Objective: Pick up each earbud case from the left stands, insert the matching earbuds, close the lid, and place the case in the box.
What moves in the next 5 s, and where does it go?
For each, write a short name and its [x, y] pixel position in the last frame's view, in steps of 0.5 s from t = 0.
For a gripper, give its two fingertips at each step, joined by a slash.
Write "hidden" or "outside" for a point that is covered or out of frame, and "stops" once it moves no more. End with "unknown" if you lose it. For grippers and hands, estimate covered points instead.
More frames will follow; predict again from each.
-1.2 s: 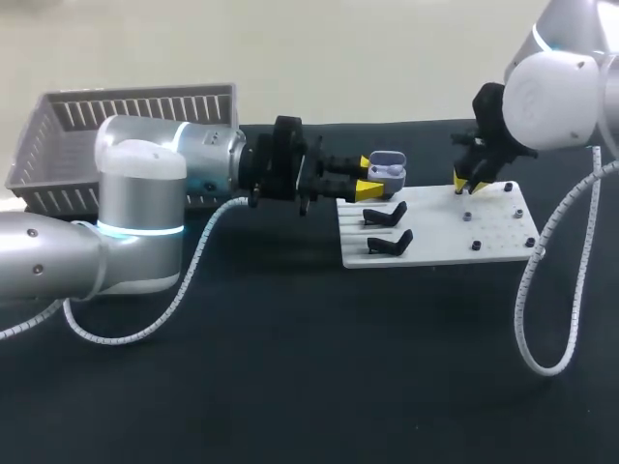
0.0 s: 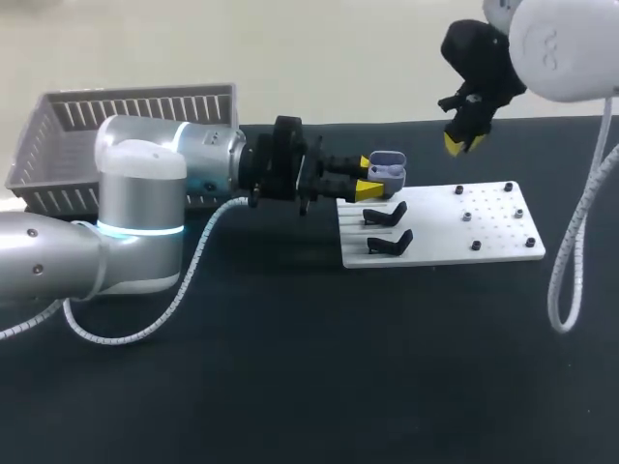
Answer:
purple earbud: [461, 151] [457, 147] [440, 142] [412, 139] [387, 150] [383, 161] [381, 166] stops
robot's right gripper: [455, 151]/[464, 148] [448, 145]/[455, 141] [432, 134]/[440, 130] [405, 141]/[413, 136] [380, 149]/[388, 144] [378, 159]/[386, 154] [377, 165]/[385, 160] [378, 168]/[386, 163] [377, 169]/[385, 165] [371, 169]/[386, 160] [374, 141]/[424, 116]

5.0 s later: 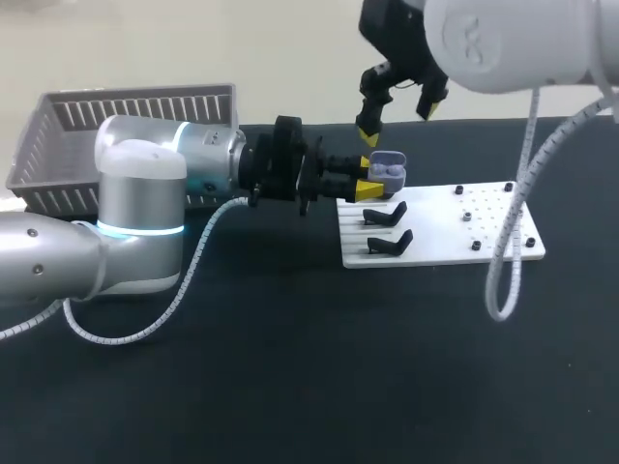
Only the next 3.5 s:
purple earbud case: [387, 173] [387, 173] [387, 173] [387, 174] [387, 175] [386, 177] [357, 164] [321, 147]
robot's left gripper: [384, 174]/[382, 189] [384, 174]/[382, 189] [384, 174]/[382, 189] [384, 174]/[382, 189] [384, 174]/[382, 189] [384, 174]/[382, 189] [377, 165]/[376, 179] [323, 146]/[324, 161]
robot's right gripper: [374, 141]/[424, 116] [392, 133]/[449, 116] [398, 141]/[454, 127] [396, 146]/[449, 132] [392, 156]/[443, 143] [392, 136]/[443, 117] [387, 134]/[433, 102] [380, 128]/[422, 92]

